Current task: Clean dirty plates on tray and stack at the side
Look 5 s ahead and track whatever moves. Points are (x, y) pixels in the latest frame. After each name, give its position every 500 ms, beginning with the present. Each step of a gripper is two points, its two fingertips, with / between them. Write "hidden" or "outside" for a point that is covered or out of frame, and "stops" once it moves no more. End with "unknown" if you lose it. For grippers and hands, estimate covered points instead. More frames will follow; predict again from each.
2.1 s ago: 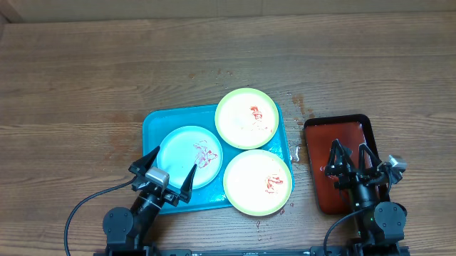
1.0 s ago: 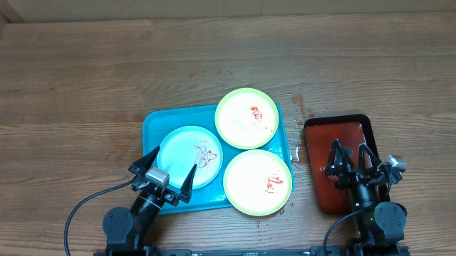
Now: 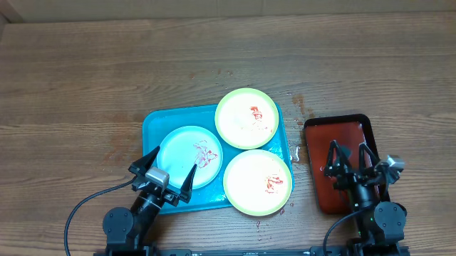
robot's left gripper: (160, 148)/(194, 165) (160, 148)/(194, 165) (160, 148)/(194, 165) (160, 148)/(194, 165) (162, 150)/(196, 167) (132, 129)/(172, 132) (145, 148)/(179, 142) (145, 157)/(179, 152) (139, 160)/(173, 154) (143, 157)/(164, 151) (154, 150)/(175, 145)
robot's right gripper: (330, 144)/(359, 146) (319, 150)/(352, 145) (316, 119)/(350, 119) (306, 125)/(339, 133) (304, 127)/(337, 136) (303, 126)/(336, 135) (305, 134)/(339, 144) (305, 136)/(339, 146) (307, 141)/(341, 152) (306, 141)/(341, 152) (304, 137)/(338, 148)

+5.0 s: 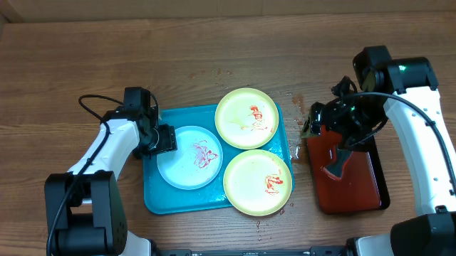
green and pink sponge: (338, 162) (338, 162) (338, 162) (338, 162) (338, 162) (338, 162) (338, 162) (338, 162) (338, 160) (339, 158) (343, 153)
robot's left gripper: (154, 150)/(175, 145) (159, 151)/(173, 148) (161, 156)/(166, 155) (165, 158)/(165, 158) (165, 160)/(165, 160) (162, 159)/(162, 159) stops
robot's right gripper: (304, 137)/(338, 148) (304, 134)/(337, 145) (303, 133)/(337, 143) (303, 133)/(337, 143) (303, 131)/(336, 142) (312, 143)/(346, 158) (320, 151)/(347, 166) (329, 148)/(346, 161) (334, 161)/(346, 171) (340, 166)/(340, 166) (353, 144)/(353, 144)

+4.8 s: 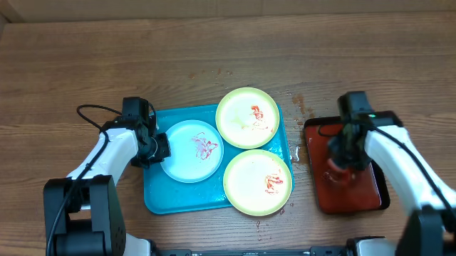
green and pink sponge: (340, 156) (347, 148) (363, 125) (384, 99) (391, 98) stops
robot's right gripper: (345, 159)/(345, 159) (357, 143)/(357, 143) (360, 132)/(360, 132) (386, 112)/(386, 112) stops

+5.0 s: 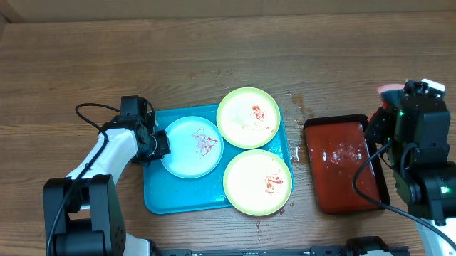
green and pink sponge: (391, 97) (391, 97) (379, 117) (367, 137) (350, 133) (319, 127) (273, 134) (229, 145) (185, 156) (186, 158) (187, 159)
robot's right gripper: (387, 112)/(388, 112) (387, 112)/(388, 112) (387, 112)/(388, 112) (379, 135)/(379, 135) (356, 147)/(356, 147) (319, 130)/(319, 130) (249, 122)/(250, 122) (189, 152)/(189, 152) (187, 156)/(187, 156) (205, 140)/(205, 140) (178, 157)/(178, 157)

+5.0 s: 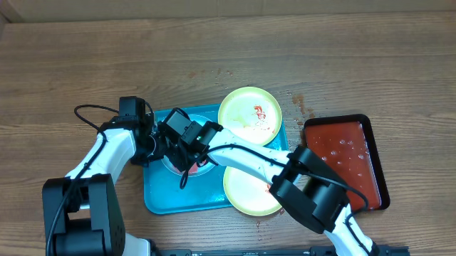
green and pink sponge: (187, 159) (180, 151) (194, 121) (191, 125) (189, 129) (186, 133) (207, 128) (203, 143) (215, 137) (231, 121) (273, 135)
robot's right gripper: (178, 157)/(178, 157) (178, 148)/(178, 148) (205, 121)/(205, 121) (220, 137)/(220, 137) (194, 157)/(194, 157) (190, 135)/(190, 135) (210, 131)/(210, 131) (202, 148)/(202, 148) (215, 139)/(215, 139) (236, 118)/(236, 118) (314, 106)/(314, 106)

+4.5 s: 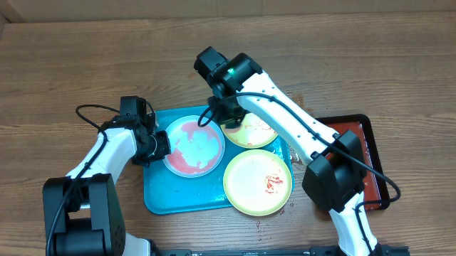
light blue plate: (193, 146) (193, 146) (193, 146) (193, 146) (193, 146) (194, 145) (195, 145) (191, 135) (205, 130) (243, 120) (286, 108)
green and pink sponge: (231, 121) (273, 135) (315, 148) (339, 157) (337, 159) stops
robot's left gripper: (163, 154)/(163, 153) (164, 153)/(164, 153) (164, 153)/(164, 153) (164, 153)/(164, 153) (164, 153)/(164, 153) (164, 153)/(164, 152) (166, 152)/(166, 152) (158, 141)/(158, 141) (168, 134)/(169, 134) (201, 109)/(201, 109) (257, 94)/(258, 94)
robot's right gripper: (236, 118)/(236, 118) (314, 106)/(314, 106) (343, 126)/(343, 126) (339, 167)/(339, 167) (334, 162)/(343, 167) (341, 141)/(355, 147) (344, 119)/(359, 126) (344, 116)/(359, 123) (342, 114)/(356, 119) (359, 72)/(376, 75) (386, 55)/(409, 58)

